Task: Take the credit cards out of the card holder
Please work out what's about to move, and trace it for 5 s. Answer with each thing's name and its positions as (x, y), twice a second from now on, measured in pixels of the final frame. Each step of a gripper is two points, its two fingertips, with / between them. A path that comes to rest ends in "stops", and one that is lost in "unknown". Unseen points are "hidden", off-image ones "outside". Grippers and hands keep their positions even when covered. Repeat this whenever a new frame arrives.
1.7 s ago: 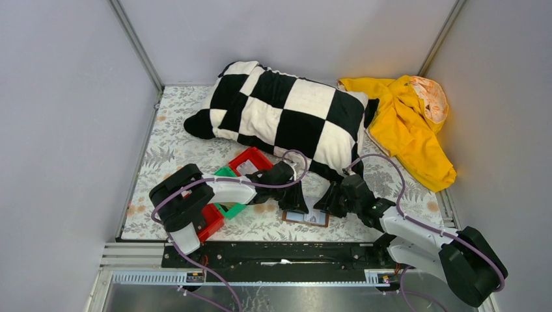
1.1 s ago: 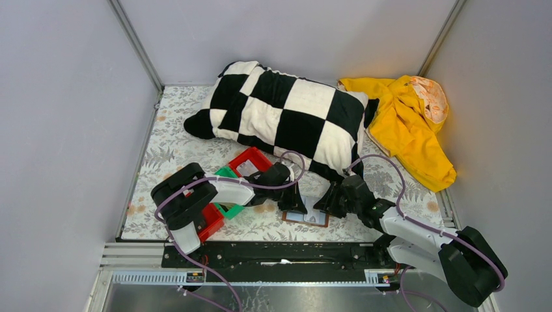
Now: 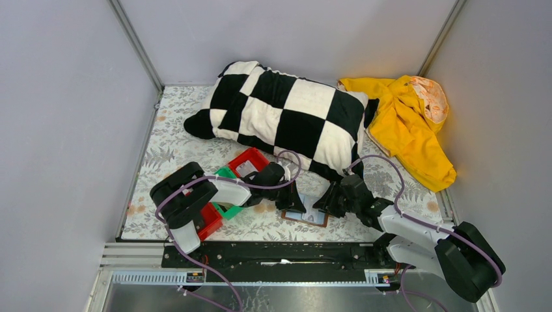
silver credit card: (311, 209) (310, 209) (308, 208) (305, 207) (302, 206) (301, 205) (301, 205) (301, 205) (301, 205) (299, 200) (275, 159)
robot's left gripper: (304, 211)/(306, 211) (304, 210)/(304, 210) (302, 208)/(302, 208) (297, 208)/(297, 208) (295, 206)/(295, 206) (294, 205)/(294, 205) (294, 205)/(294, 205) (294, 205)/(294, 205) (300, 205)/(302, 205) (301, 206)/(301, 206) (275, 162)/(275, 162)

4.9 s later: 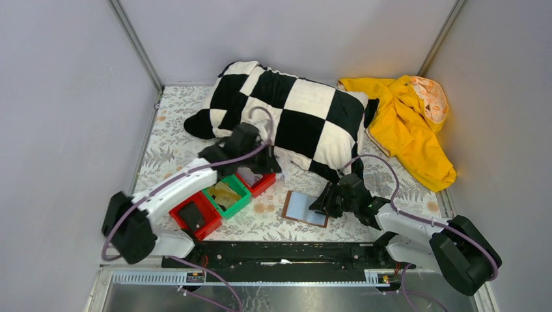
silver credit card: (284, 167) (261, 164) (252, 173) stops
robot's left gripper: (281, 170)/(281, 170) (252, 165)/(252, 165) (249, 169)/(251, 168) (253, 169)/(260, 166) (294, 201)/(301, 201) (297, 213)/(303, 213) (301, 213)/(306, 213) (293, 212)/(298, 213) (286, 207)/(292, 208) stops
robot's right gripper: (309, 207)/(315, 210) (310, 206)/(318, 209) (311, 206)/(320, 209) (319, 203)/(327, 207) (321, 208)/(328, 211) (319, 206)/(326, 209) (319, 205)/(326, 209) (318, 204)/(326, 208) (317, 203)/(324, 207) (313, 207)/(321, 210) (315, 208)/(317, 209)

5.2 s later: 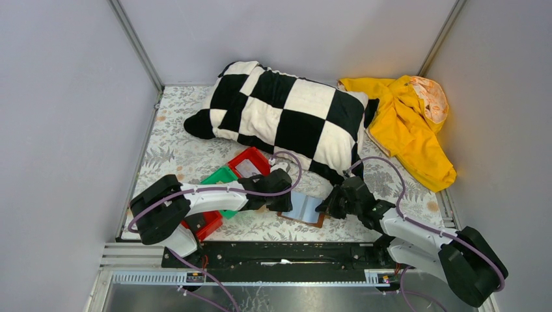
robot's left gripper: (286, 208)/(292, 208) (289, 210)/(294, 210) (290, 206)/(297, 207) (290, 207)/(297, 208) (294, 206)/(301, 207) (289, 202)/(298, 203) (291, 204)/(299, 205) (303, 208)/(311, 209) (311, 208)/(318, 208) (292, 199)/(301, 199) (292, 204)/(301, 204)
robot's right gripper: (315, 209)/(316, 209) (319, 206)/(319, 206) (321, 198)/(328, 200) (317, 204)/(324, 205) (316, 204)/(322, 206) (316, 204)/(322, 206) (316, 204)/(322, 206) (316, 204)/(323, 206) (321, 205)/(329, 208) stops

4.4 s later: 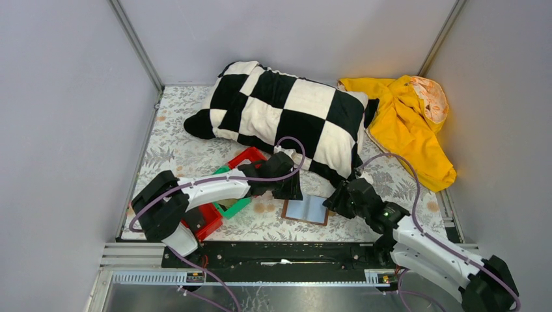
robot's left gripper: (293, 198)/(302, 198) (291, 204)/(300, 204) (287, 201)/(296, 202) (288, 202)/(297, 202) (289, 203)/(298, 203) (292, 204)/(301, 204) (304, 209)/(312, 208) (313, 211)/(321, 211) (318, 204)/(326, 205) (304, 189)/(311, 188) (289, 204)/(297, 203)

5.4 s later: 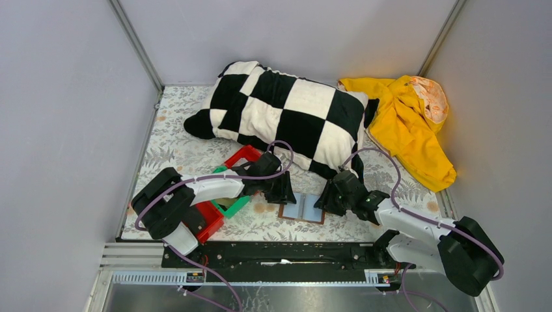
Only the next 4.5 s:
robot's left gripper: (288, 203)/(296, 202) (284, 206)/(293, 206) (289, 205)/(298, 205) (294, 205)/(301, 206) (299, 205)/(299, 205) (291, 203)/(299, 204) (290, 201)/(300, 202) (292, 204)/(303, 205) (306, 209)/(316, 210) (292, 199)/(306, 201)

